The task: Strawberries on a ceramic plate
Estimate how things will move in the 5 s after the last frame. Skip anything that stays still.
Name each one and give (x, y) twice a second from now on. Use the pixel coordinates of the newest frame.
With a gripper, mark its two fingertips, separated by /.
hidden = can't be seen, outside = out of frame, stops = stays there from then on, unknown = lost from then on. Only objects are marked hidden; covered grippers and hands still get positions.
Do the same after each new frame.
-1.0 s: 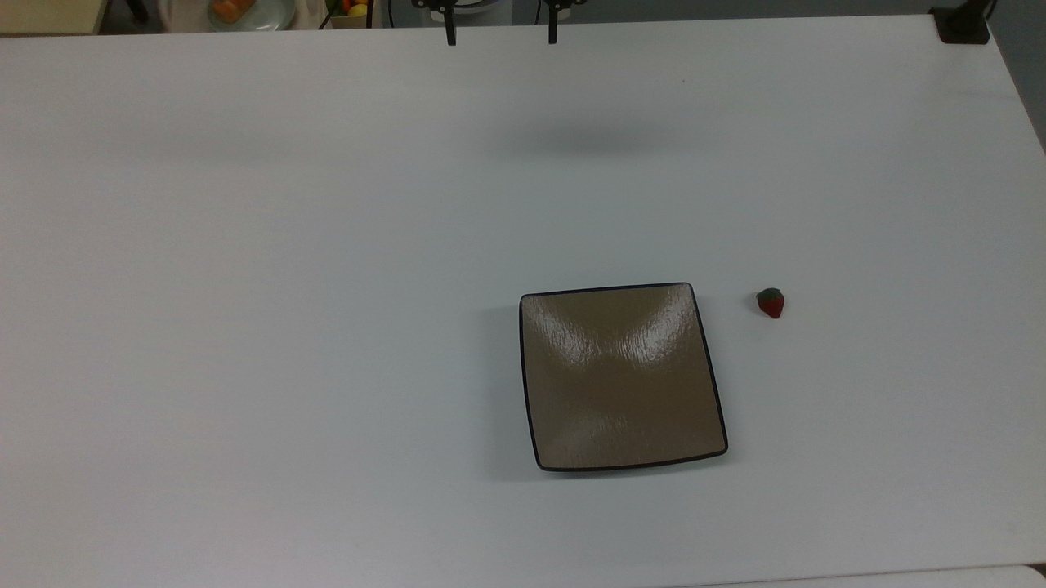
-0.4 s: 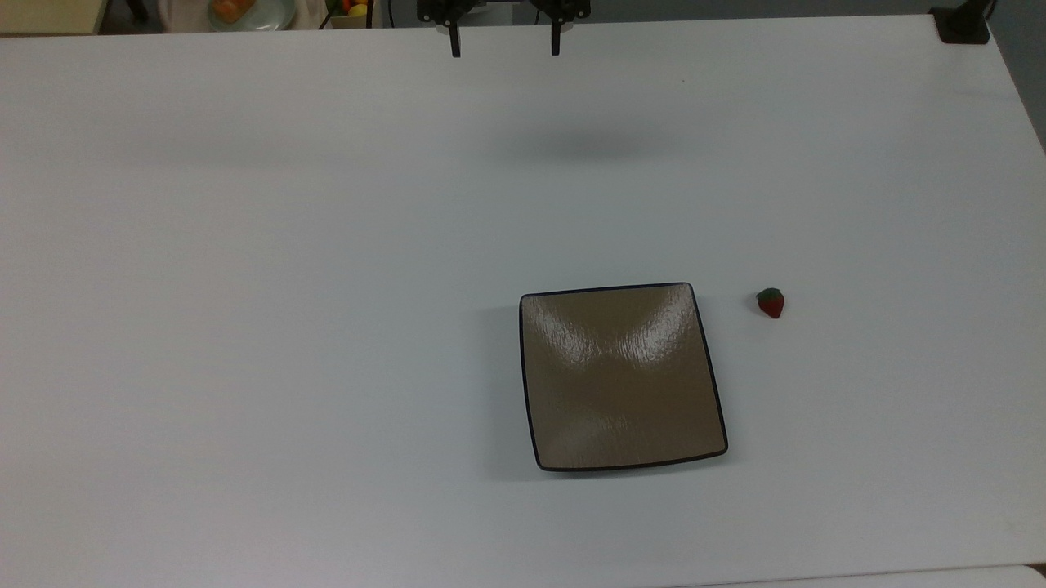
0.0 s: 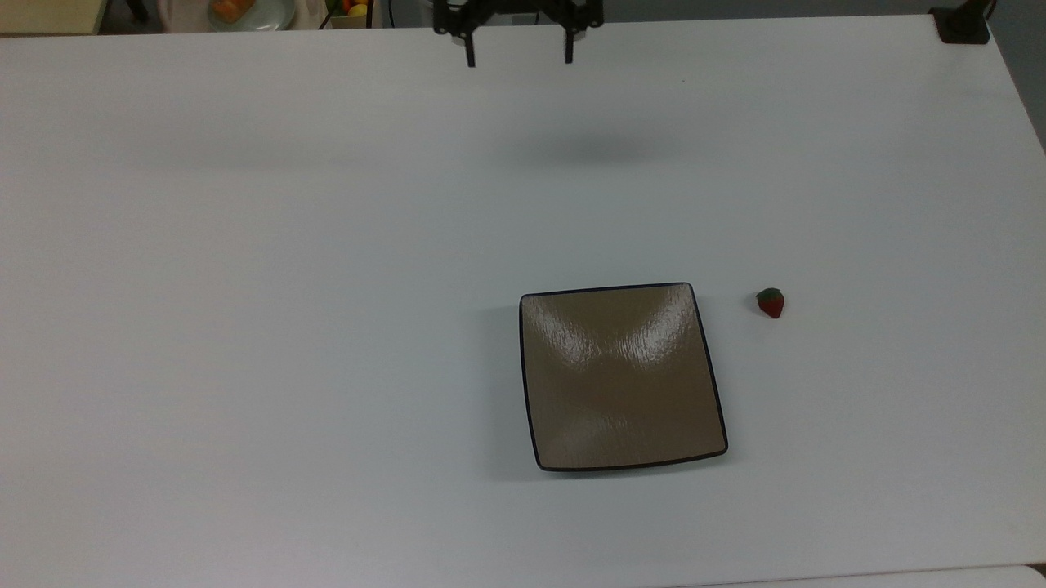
small red strawberry: (770, 302) (770, 302) (770, 302) (770, 302) (770, 302) (770, 302) (770, 302) (774, 304) (775, 285) (726, 213) (618, 201)
gripper: (478, 61)/(564, 58) (559, 129)/(641, 118) (624, 170)/(702, 155) (700, 232)/(774, 214) (737, 281)/(808, 260) (751, 301)/(817, 278) (752, 314)/(808, 292) (765, 315)/(785, 306) (773, 303)/(794, 294) (724, 227)/(750, 221) (606, 204)/(635, 200)

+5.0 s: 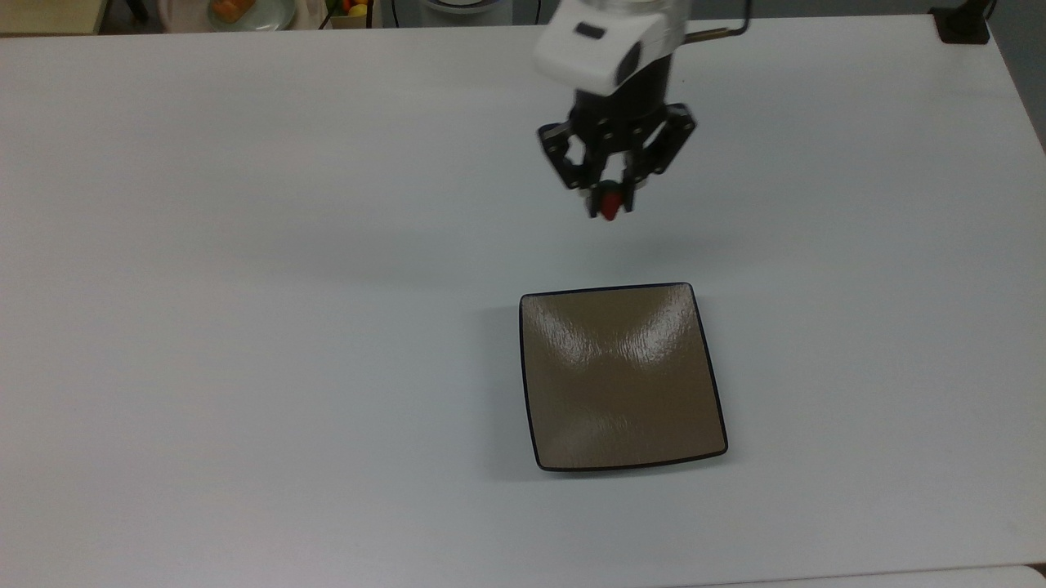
small red strawberry: (610, 201) (600, 302) (617, 355) (612, 377) (608, 386) stops
gripper: (596, 207)/(625, 203) (581, 304)/(609, 299) (598, 369)/(624, 364) (604, 379)/(639, 372) (583, 375)/(659, 359) (578, 341)/(660, 324) (506, 156)/(593, 148) (429, 16)/(518, 17) (412, 6)/(498, 7) (401, 45)/(489, 44) (397, 46)/(486, 42)

